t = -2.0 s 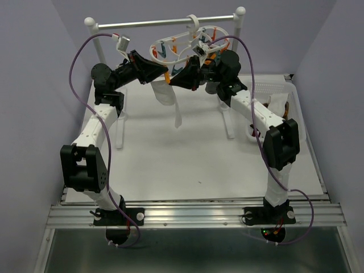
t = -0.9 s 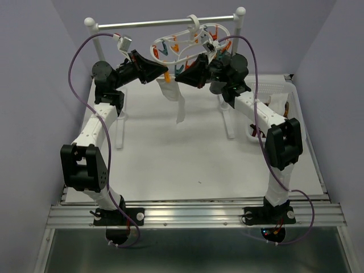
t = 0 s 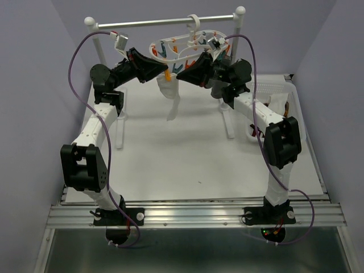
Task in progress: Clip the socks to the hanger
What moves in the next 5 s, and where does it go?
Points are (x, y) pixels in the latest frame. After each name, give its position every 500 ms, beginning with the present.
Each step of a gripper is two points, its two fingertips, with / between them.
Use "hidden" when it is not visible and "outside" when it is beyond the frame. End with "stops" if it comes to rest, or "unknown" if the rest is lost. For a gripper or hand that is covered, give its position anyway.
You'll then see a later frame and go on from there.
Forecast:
white clip hanger: (190, 48) (189, 48) (191, 46) (189, 47) (188, 48) (187, 47) (186, 48) (192, 49) (202, 52) (212, 54) (212, 54)
white sock: (170, 94) (176, 94) (177, 92) (175, 93) (172, 91) (171, 92) (171, 93) (177, 98) (188, 103) (198, 108) (195, 106)
grey sock: (220, 77) (217, 76) (221, 76) (218, 76) (216, 78) (214, 79) (219, 78) (224, 77) (231, 77) (237, 76) (240, 76)
dark grey sock: (209, 68) (205, 69) (209, 66) (206, 68) (202, 69) (199, 70) (205, 67) (212, 67) (218, 66) (225, 65) (225, 66)
white drying rack: (170, 77) (170, 77) (170, 77) (170, 77) (170, 77) (170, 77) (170, 77) (172, 78) (176, 79) (180, 80) (180, 80)
robot's left gripper: (167, 64)/(167, 65) (167, 65)/(168, 66) (166, 66)/(167, 67) (166, 65)/(166, 66) (167, 65)/(168, 66) (166, 65)/(167, 66) (163, 63)/(170, 70) (157, 67)/(167, 73) (144, 77)/(158, 81) (135, 87)/(151, 89) (143, 94)/(159, 97)
robot's right gripper: (177, 75)/(177, 75) (176, 74)/(176, 74) (176, 73)/(176, 73) (175, 74)/(175, 74) (175, 73)/(175, 73) (173, 74)/(173, 74) (173, 74)/(173, 74) (174, 82)/(176, 73) (184, 83)/(193, 74) (202, 90)/(217, 86) (209, 104)/(226, 102)

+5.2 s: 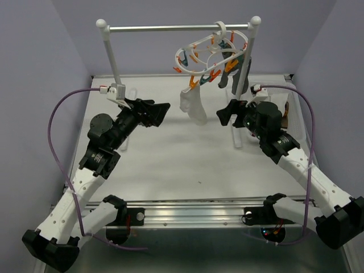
white sock: (277, 106) (277, 106) (277, 106) (277, 106) (277, 106) (277, 106) (279, 103) (281, 99) (283, 95) (237, 117) (196, 137)
grey sock: (241, 76) (233, 78) (239, 76) (235, 77) stops
robot's left gripper: (153, 100)/(169, 103) (187, 112)/(203, 119) (184, 111)/(200, 121) (160, 117)/(179, 118) (155, 116)/(174, 115) (153, 114)/(172, 113) (154, 114)/(173, 113) (155, 113)/(174, 112) (157, 111)/(176, 111) (144, 103)/(163, 100) (139, 105)/(158, 101)
robot's right gripper: (218, 110)/(236, 110) (245, 114)/(263, 120) (275, 112)/(291, 123) (278, 106)/(289, 112) (284, 112)/(284, 112) (284, 97)/(287, 98) (277, 104)/(287, 108) (282, 104)/(282, 104) (289, 83)/(289, 83) (231, 108)/(231, 108) (189, 136)/(189, 136)

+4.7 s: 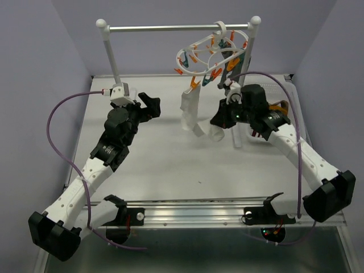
white sock: (190, 106) (188, 104) (187, 104) (187, 104) (188, 105) (192, 105) (192, 105) (183, 100) (184, 100) (185, 101) (187, 101)
white sock: (209, 130) (188, 142) (184, 158) stops
robot's left gripper: (140, 103)/(159, 99) (139, 105)/(158, 101) (138, 105)/(156, 99) (144, 105)/(163, 103) (179, 98)/(194, 110) (210, 93)/(229, 104) (198, 89)/(221, 95) (193, 81)/(216, 84) (192, 79)/(211, 80) (192, 77)/(208, 78) (196, 77)/(203, 78)
robot's right gripper: (211, 121)/(211, 121) (183, 133)/(183, 132) (191, 159)/(195, 154) (200, 154)/(214, 147) (224, 125)/(242, 125) (229, 121)/(247, 123) (231, 120)/(249, 122) stops

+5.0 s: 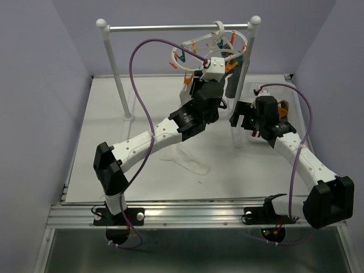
white clip hanger: (209, 51) (211, 51) (211, 51) (211, 51) (210, 51) (209, 51) (207, 52) (205, 53) (202, 53) stops
white sock: (187, 101) (190, 102) (191, 102) (189, 101) (186, 100) (188, 100) (184, 97) (180, 97) (177, 99) stops
grey sock: (235, 78) (234, 77) (236, 75) (235, 77) (234, 79) (234, 80) (233, 82) (231, 83) (229, 84) stops
dark grey sock: (226, 68) (226, 67) (226, 64) (225, 67) (225, 68) (226, 70) (224, 76) (223, 77) (220, 75) stops
robot's left gripper: (196, 77)/(203, 78) (200, 77)/(208, 77) (203, 79)/(211, 79) (200, 77)/(212, 78) (198, 76)/(206, 76) (199, 75)/(207, 75) (200, 76)/(208, 75) (196, 77)/(204, 76) (192, 77)/(200, 76) stops
robot's right gripper: (232, 119)/(249, 122) (225, 124)/(241, 123) (219, 130)/(234, 126) (219, 130)/(234, 126) (219, 130)/(234, 126) (218, 131)/(233, 126) (194, 162)/(202, 145) (172, 172)/(173, 153) (165, 166)/(165, 148) (164, 156)/(164, 155) (175, 145)/(175, 145)

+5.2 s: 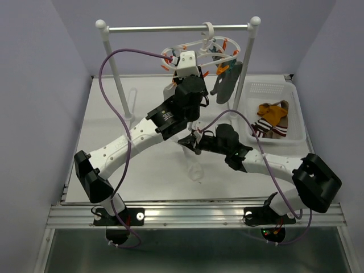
white sock: (173, 100) (173, 100) (172, 100) (179, 104) (175, 105) (175, 105) (175, 105) hidden hidden (180, 109) (181, 109)
white sock: (192, 159) (191, 145) (201, 135) (193, 159) (194, 164) (194, 164) (197, 156) (204, 137) (209, 119) (205, 110) (203, 110)
grey sock: (228, 83) (229, 84) (230, 83) (229, 80) (227, 78) (227, 78) (227, 77) (229, 77) (230, 76) stops
robot's right gripper: (177, 142)/(177, 142) (195, 119)/(195, 119) (202, 111)/(202, 111) (189, 153)/(189, 153) (180, 173)/(184, 157) (184, 165)/(190, 149) (188, 155)/(188, 155) (198, 126)/(198, 126) (211, 102)/(211, 102) (205, 91)/(205, 91) (205, 88)/(205, 88)

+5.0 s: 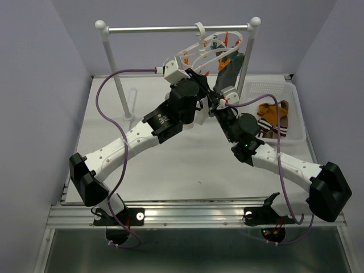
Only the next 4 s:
white clip hanger: (202, 54) (203, 54) (204, 54) (201, 53) (191, 50) stops
white sock: (181, 109) (180, 108) (182, 109) (176, 106) (165, 98) hidden (152, 89) (156, 87) (152, 85)
white sock: (203, 110) (204, 110) (202, 109) (203, 113) (208, 120) (212, 122) (213, 123) (217, 126) (217, 127)
grey sock: (229, 74) (229, 74) (229, 73) (228, 75) (225, 82) (225, 84) (221, 88) (227, 91) (221, 93)
dark grey sock: (220, 69) (220, 69) (221, 68) (220, 69) (215, 73) (216, 72) (214, 74) (220, 78) (218, 80)
robot's left gripper: (199, 80)/(205, 77) (197, 80)/(204, 76) (198, 80)/(204, 76) (199, 80)/(205, 77) (186, 87)/(206, 81) (181, 84)/(204, 86) (174, 77)/(199, 81) (165, 73)/(188, 81) (164, 69)/(184, 78)
robot's right gripper: (205, 88)/(205, 88) (203, 87)/(203, 87) (201, 87)/(201, 87) (203, 89)/(203, 89) (208, 101)/(208, 101) (214, 104)/(214, 104) (215, 107)/(215, 107) (219, 109)/(219, 109) (221, 110)/(221, 110)

